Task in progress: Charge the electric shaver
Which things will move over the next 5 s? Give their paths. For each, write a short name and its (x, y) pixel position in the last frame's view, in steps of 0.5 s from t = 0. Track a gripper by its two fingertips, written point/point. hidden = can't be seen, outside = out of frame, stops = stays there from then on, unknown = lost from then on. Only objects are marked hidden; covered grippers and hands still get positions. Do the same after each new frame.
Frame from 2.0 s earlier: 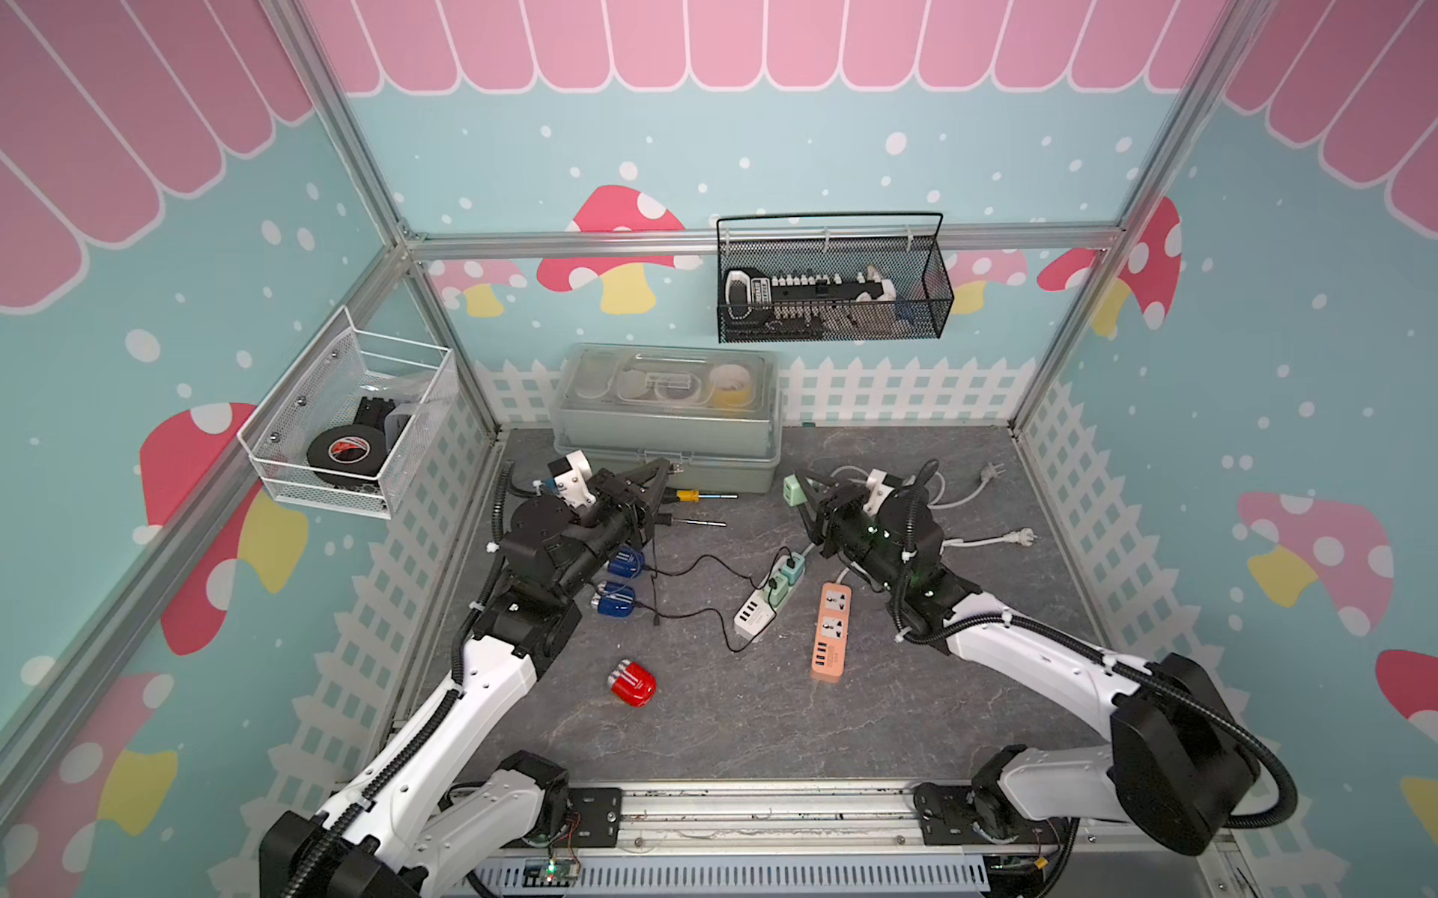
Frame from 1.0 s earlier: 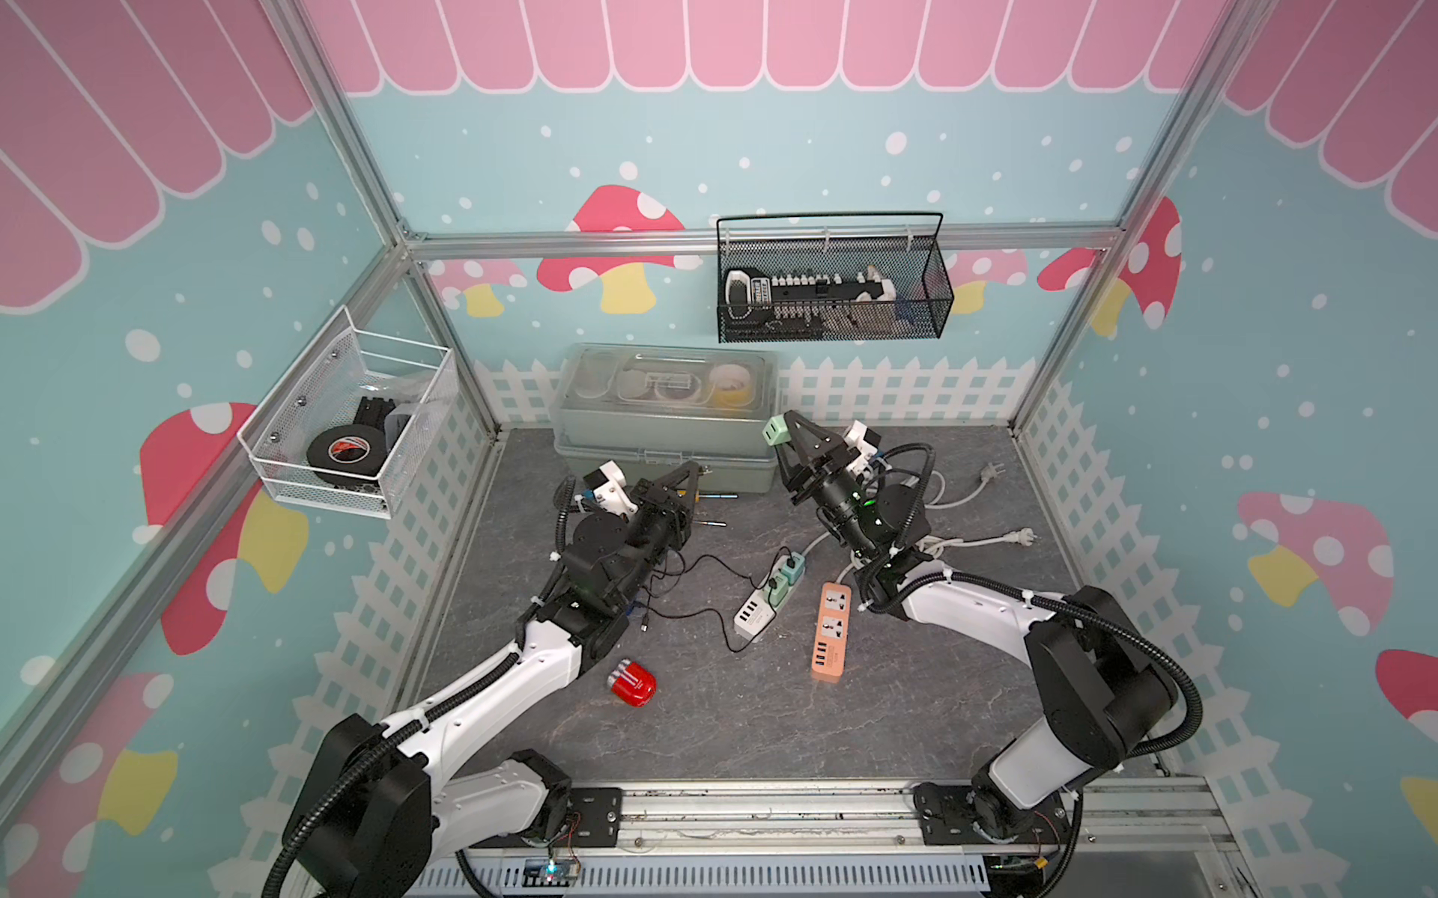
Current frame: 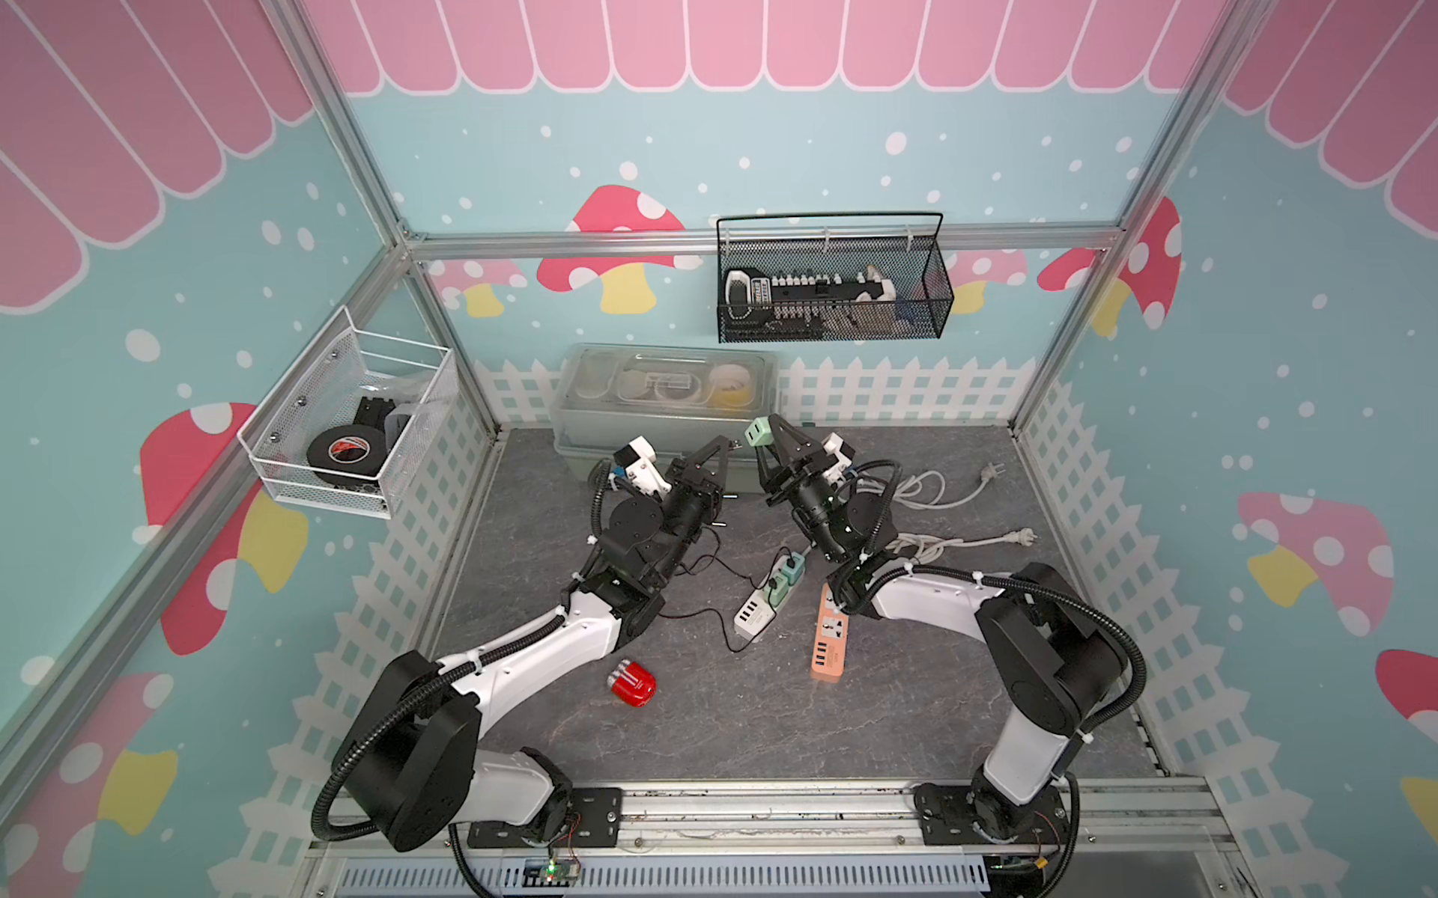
green USB charger adapter: (759, 431) (755, 436) (755, 438) (791, 525) (814, 584) (814, 603) (815, 621) stops
black USB charging cable: (685, 539) (699, 534) (699, 534) (699, 565) (702, 597) (711, 630) (720, 663) (725, 676) stops
robot's left gripper: (726, 442)/(726, 441) (734, 441)/(734, 441) (733, 443)/(733, 442) (719, 455)/(720, 454) (765, 552)/(766, 553) (792, 613)/(792, 614) (798, 618)/(799, 619) (800, 618)/(801, 619) (808, 616)/(809, 617) stops
robot's right gripper: (772, 418)/(760, 431) (768, 423)/(757, 436) (765, 426)/(754, 439) (811, 455)/(808, 475) (806, 610)/(819, 630) (804, 640)/(821, 658) (807, 632)/(824, 650) (806, 621)/(822, 640) stops

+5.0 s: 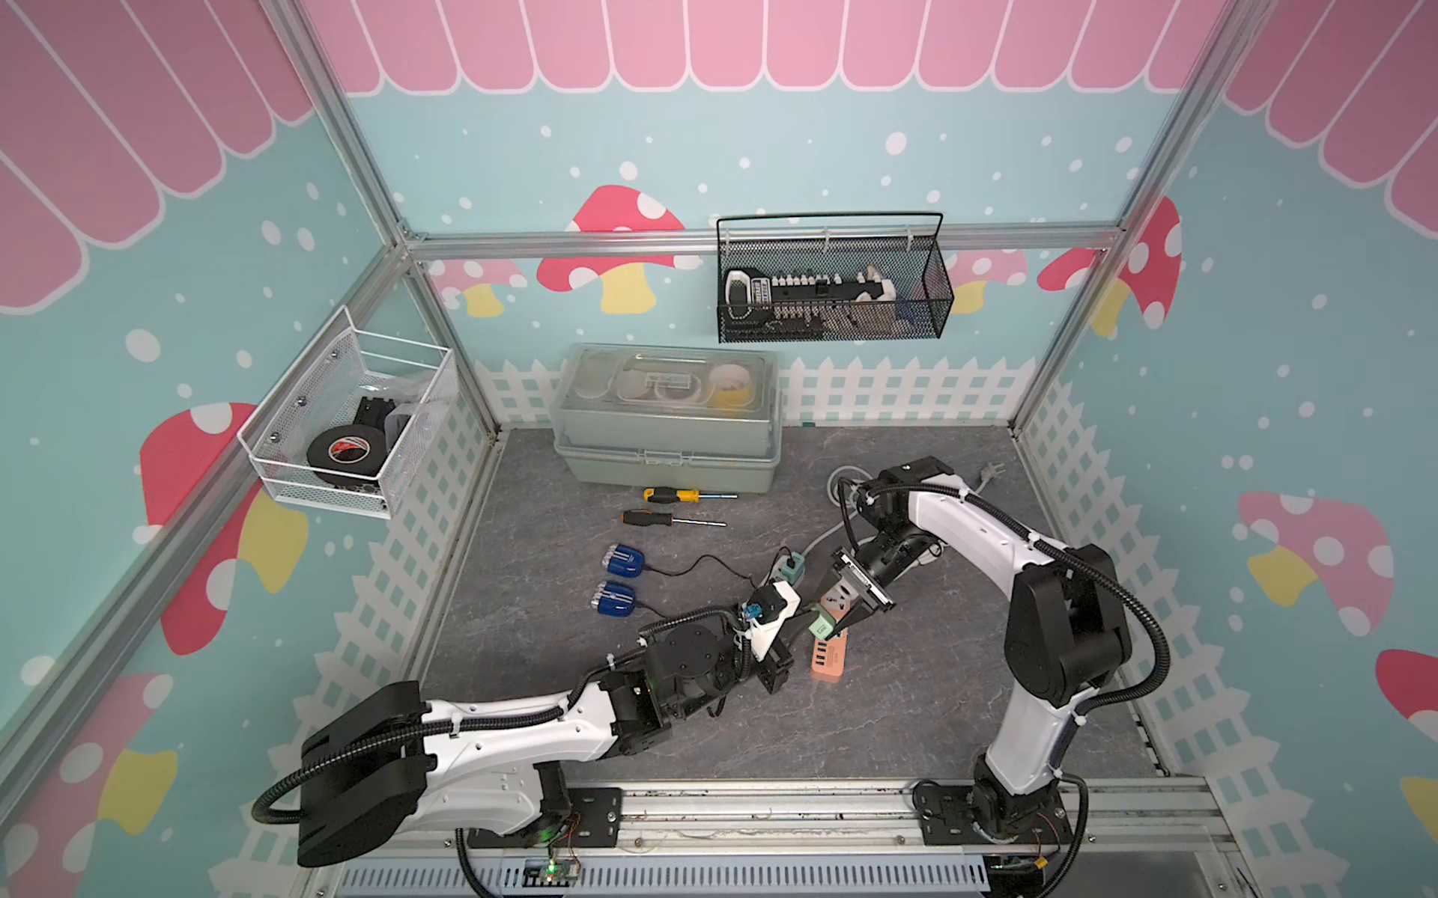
green USB charger adapter: (822, 626) (817, 619) (815, 617) (812, 614) (806, 603) (802, 580) (804, 578) (837, 660) (870, 671) stops
black USB charging cable: (730, 673) (728, 674) (728, 676) (726, 679) (719, 680) (708, 650) (704, 636) (705, 626) (705, 624) (708, 629) (715, 602)
robot's left gripper: (815, 612)/(816, 613) (809, 611)/(810, 612) (807, 618)/(808, 620) (807, 621)/(807, 623) (795, 613)/(795, 614) (774, 572)/(775, 573) (765, 558)/(766, 558) (744, 566)/(745, 567) (744, 572)/(745, 572) (753, 571)/(754, 571) (737, 528)/(737, 527)
robot's right gripper: (806, 615)/(822, 634) (801, 608)/(818, 627) (801, 608)/(817, 627) (800, 607)/(816, 626) (793, 597)/(809, 616) (795, 567)/(809, 587) (796, 568)/(809, 589) (811, 650)/(829, 666) (859, 667)/(879, 679) (866, 676)/(885, 688) (846, 598)/(881, 622)

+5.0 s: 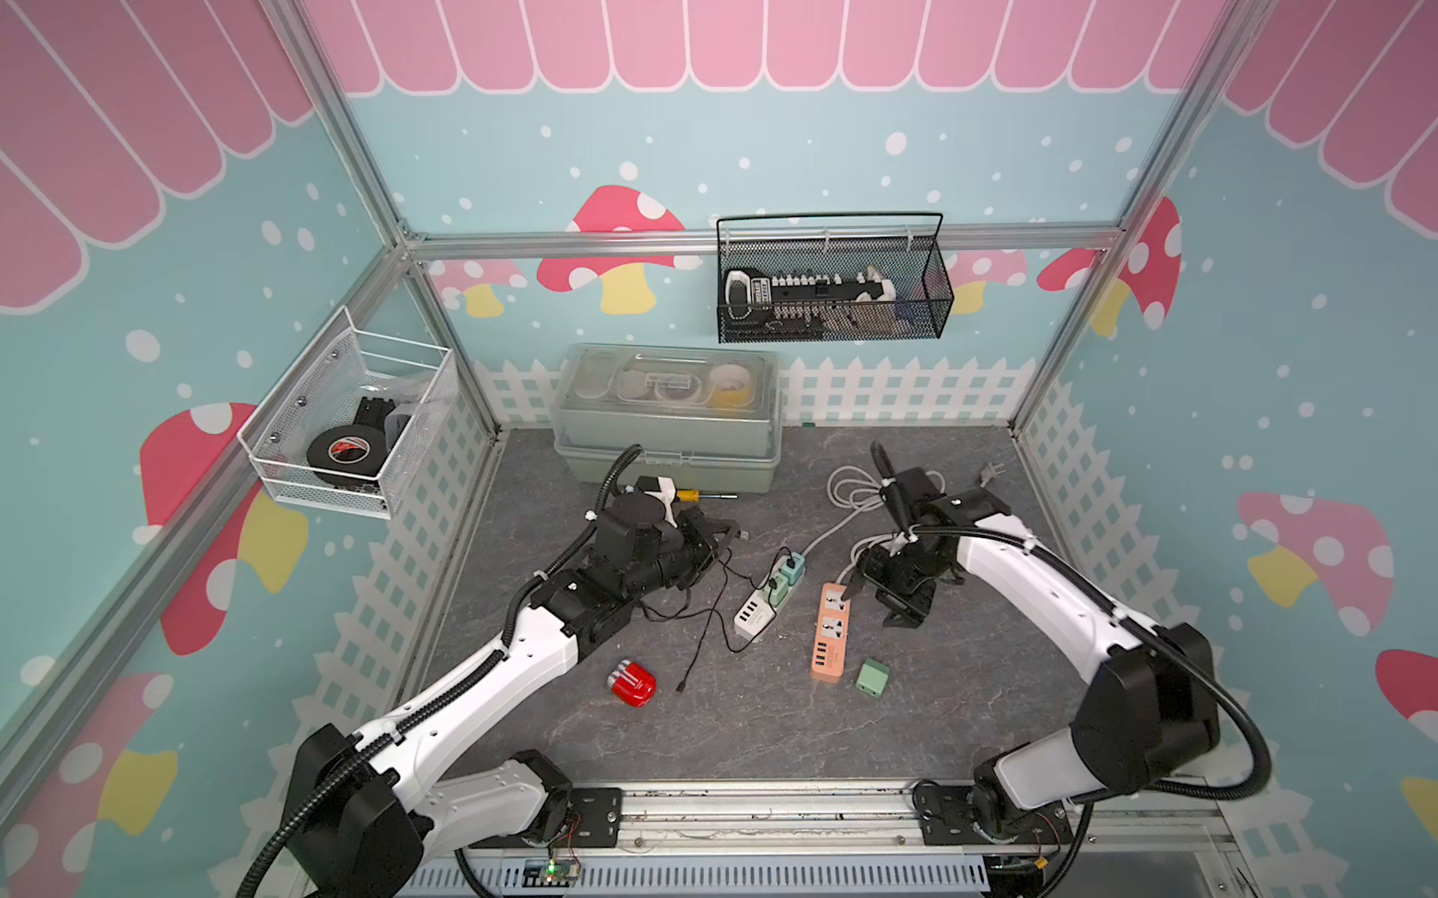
green USB charger adapter: (872, 676) (872, 676) (872, 676) (872, 676) (872, 676) (872, 676) (872, 676) (872, 676) (872, 676) (872, 676) (851, 641)
robot's left gripper: (737, 528)/(737, 527) (768, 510)/(769, 509) (769, 505)/(769, 504) (768, 501)/(768, 500) (766, 510)/(767, 503) (762, 505)/(762, 503) (759, 504)/(759, 503) (736, 507)/(736, 507) (728, 515)/(728, 514) stops
robot's right gripper: (846, 599)/(881, 623) (784, 490)/(791, 507) (770, 502)/(773, 513) (772, 502)/(773, 503) (768, 503)/(768, 503) (767, 504)/(767, 504) (763, 503)/(763, 503) (822, 546)/(839, 579) (874, 676)/(907, 709) (861, 665)/(893, 692) (869, 681)/(882, 693)

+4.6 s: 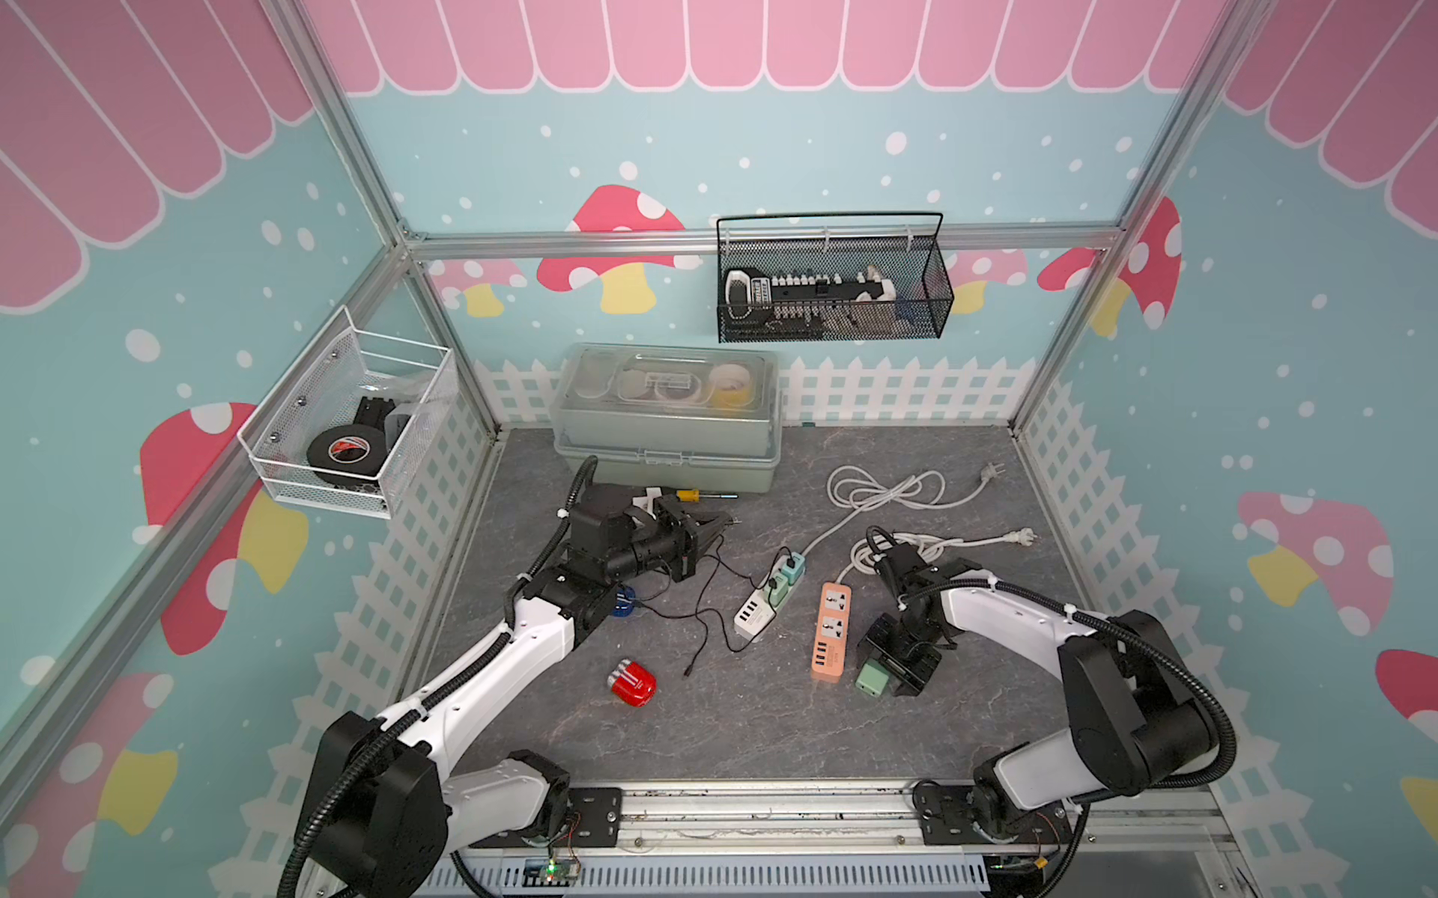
green USB charger adapter: (872, 676) (846, 633) (821, 590) (802, 595) (811, 608) (809, 602) (807, 602) (804, 599) (803, 595) stops
black USB charging cable: (710, 590) (704, 591) (698, 592) (701, 617) (714, 638) (723, 638) (728, 635) (728, 635) (726, 635) hidden hidden
robot's left gripper: (727, 519)/(728, 519) (727, 522)/(727, 521) (735, 527)/(735, 527) (771, 578)/(771, 578) (787, 612)/(788, 613) (792, 608)/(792, 609) (794, 603)/(795, 604) stops
robot's right gripper: (861, 667)/(892, 693) (867, 680)/(879, 691) (816, 565)/(827, 583) (793, 584)/(805, 604) (804, 602)/(820, 621) (797, 594)/(811, 612) (796, 593)/(810, 611) (792, 590)/(806, 608) (790, 585)/(804, 604) stops

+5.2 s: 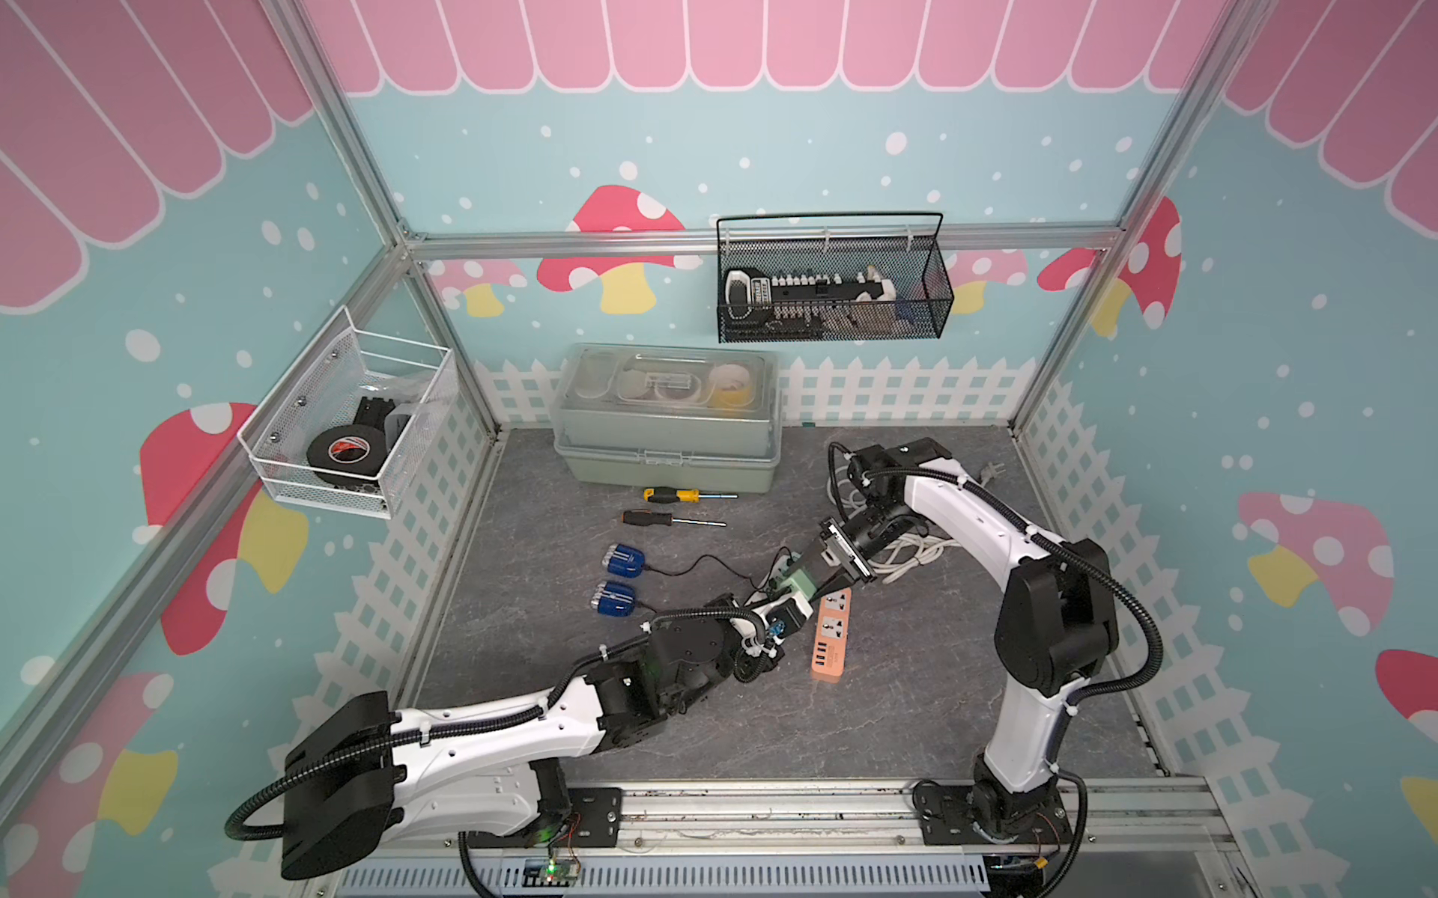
green USB charger adapter: (800, 586) (803, 588) (804, 584) (803, 581) (802, 581) (795, 566) (783, 544) (777, 503) (775, 492) (774, 495) (791, 518)
black USB charging cable: hidden hidden hidden hidden hidden hidden (719, 613) (721, 583) (726, 577) stops
robot's left gripper: (792, 596)/(792, 596) (798, 596)/(799, 597) (801, 592)/(802, 593) (799, 590)/(800, 591) (801, 590)/(806, 596) (784, 576)/(820, 626) (724, 559)/(783, 588) (723, 551)/(754, 535) (753, 512)/(785, 501) (773, 492)/(781, 490) (768, 494)/(777, 492)
robot's right gripper: (788, 579)/(802, 598) (791, 582)/(805, 600) (792, 578)/(806, 595) (789, 576)/(803, 594) (791, 579)/(806, 596) (783, 569)/(796, 588) (777, 535)/(784, 556) (774, 486)/(775, 506) (771, 481)/(772, 501) (770, 476)/(770, 497) (831, 478)/(842, 517)

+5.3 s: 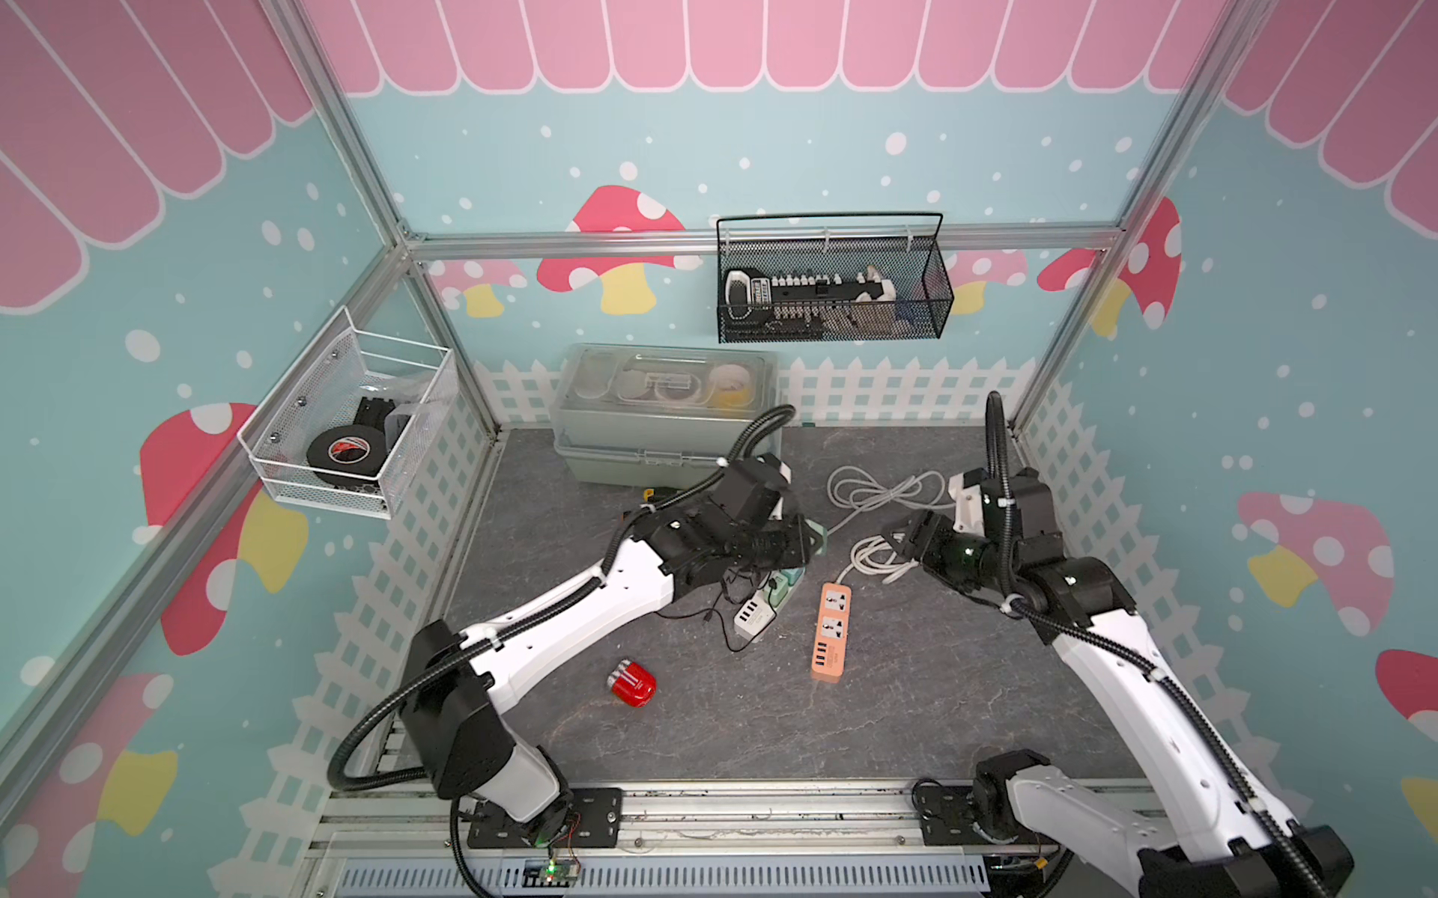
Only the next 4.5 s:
green USB charger adapter: (809, 539) hidden (836, 629) stops
robot's left gripper: (807, 543)/(817, 541) (838, 629)/(849, 630) (836, 619)/(848, 620) (834, 620)/(845, 622) (838, 615)/(849, 616) (830, 621)/(841, 623) (828, 623)/(839, 625) (828, 627)/(841, 629) (827, 598)/(860, 602) (771, 567)/(800, 562)
robot's right gripper: (884, 530)/(913, 549) (923, 594)/(957, 604) (927, 597)/(961, 607) (927, 596)/(960, 607) (928, 599)/(962, 610) (928, 599)/(961, 611) (924, 601)/(956, 611) (922, 603)/(954, 614) (926, 585)/(962, 596) (891, 549)/(925, 550)

